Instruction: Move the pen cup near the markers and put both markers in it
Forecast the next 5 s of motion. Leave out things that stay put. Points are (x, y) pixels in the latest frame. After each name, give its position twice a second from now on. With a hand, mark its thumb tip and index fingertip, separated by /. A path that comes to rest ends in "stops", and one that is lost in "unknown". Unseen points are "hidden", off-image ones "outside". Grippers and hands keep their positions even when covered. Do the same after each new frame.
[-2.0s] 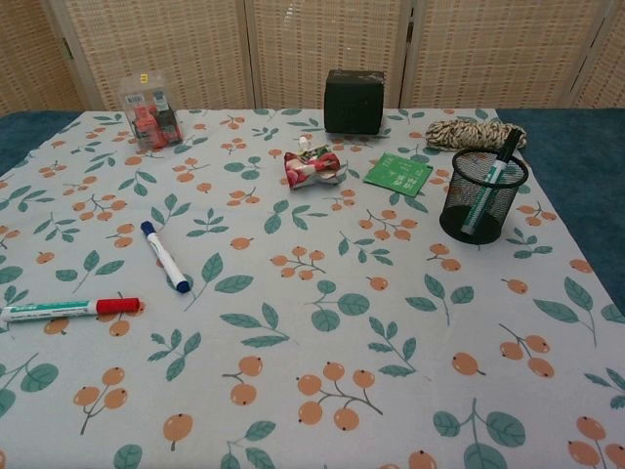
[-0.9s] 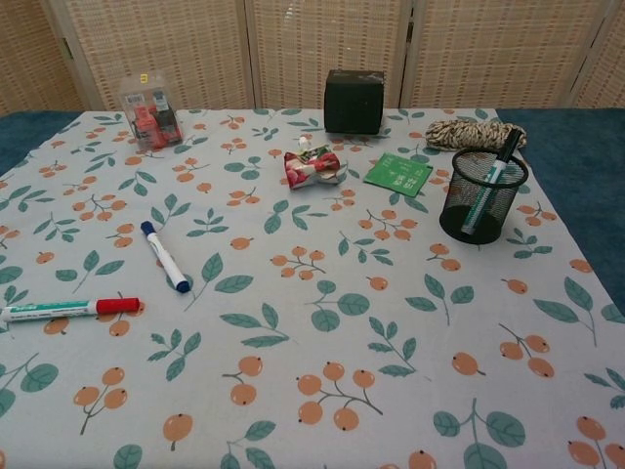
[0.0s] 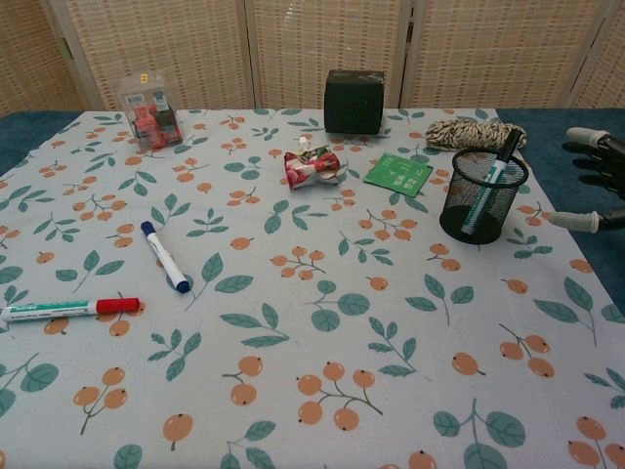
black mesh pen cup: (482, 195) (482, 195) (481, 191) (435, 185) (352, 185) (273, 209) (235, 223) (228, 228) stops
black-capped marker: (491, 182) (491, 182) (487, 176) (450, 170) (365, 171) (282, 193) (237, 206) (231, 211) stops
right robot hand: (550, 217)/(567, 133) (500, 212)/(508, 137) (478, 204)/(491, 152) (436, 201)/(440, 146) (350, 201)/(353, 146) (270, 224)/(283, 162) (230, 239)/(244, 174) (273, 223)/(283, 120) (338, 200)/(337, 82) outside outside

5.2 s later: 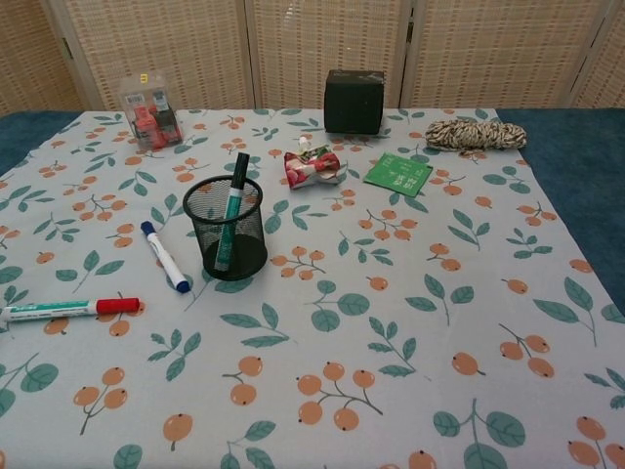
red-capped marker: (71, 309) (71, 309) (71, 309) (71, 309) (71, 309) (71, 309) (71, 309) (68, 308) (58, 290) (46, 167) (137, 75)
left robot hand: outside outside (49, 275)/(52, 247) (71, 283)/(76, 266) (82, 300)/(88, 280) (86, 310)/(93, 289) (86, 313)/(93, 294) (83, 313)/(89, 296) (75, 295)/(75, 279) (60, 170)/(53, 155) (149, 68)/(140, 57)

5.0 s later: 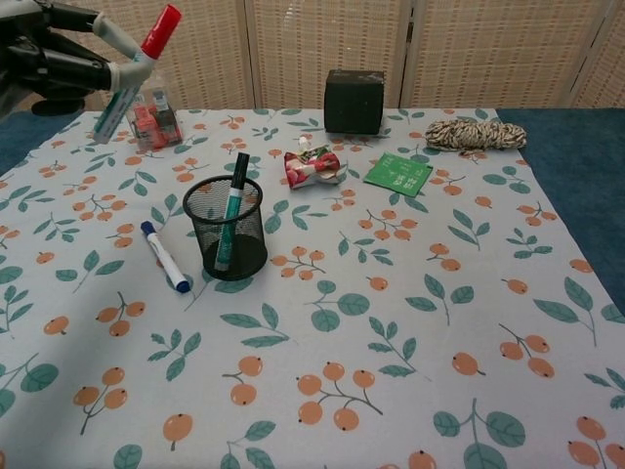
black-capped marker: (231, 211) (231, 211) (231, 211) (231, 211) (235, 213) (239, 214) (239, 214) (239, 214) (239, 214) (240, 214) (245, 214)
red-capped marker: (137, 75) (226, 106) (249, 129) (240, 154) (233, 187) (233, 205) (233, 205) (233, 205) (233, 205) (234, 205) (239, 205)
left robot hand: (149, 68)/(140, 57) (237, 102)/(228, 90) (260, 125)/(251, 114) (248, 144)/(238, 126) (223, 157)/(206, 108) (119, 223)/(129, 140) (22, 270)/(76, 190) (34, 270)/(96, 204) (88, 268)/(140, 222) (125, 261)/(167, 231) (142, 266)/(180, 239)

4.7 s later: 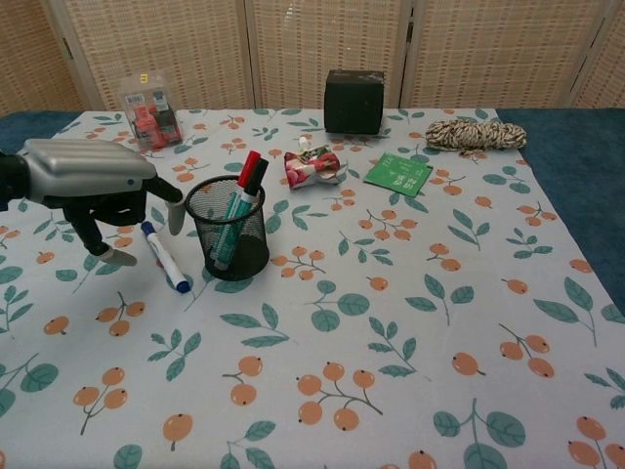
blue-capped white marker: (165, 257) (165, 257) (165, 257) (165, 257) (165, 258) (155, 259) (128, 226) (88, 129) (149, 83) (228, 115) (261, 137)
left robot hand: (135, 261)/(175, 233) (148, 270)/(184, 245) (155, 276)/(188, 254) (160, 282)/(186, 264) (163, 288)/(184, 272) (163, 288)/(173, 274) (146, 249)/(149, 230) (111, 125)/(100, 101) (170, 54)/(150, 33) (252, 82)/(233, 64) (285, 102)/(265, 88)

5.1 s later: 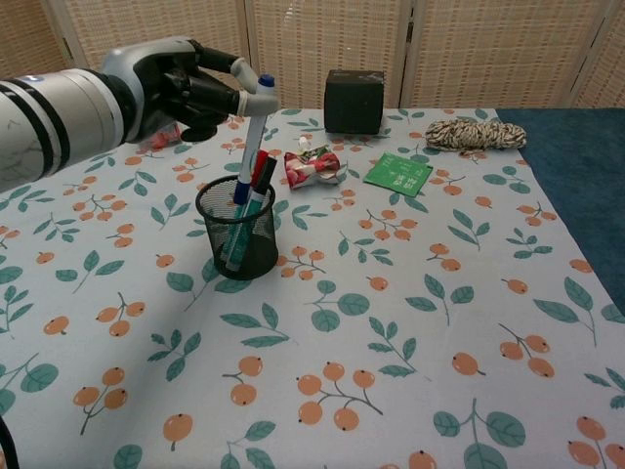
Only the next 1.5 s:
blue-capped white marker: (254, 139) (253, 203) stops
left robot hand: (276, 104)/(257, 91) (248, 148)/(233, 79) (44, 172)/(80, 38) outside

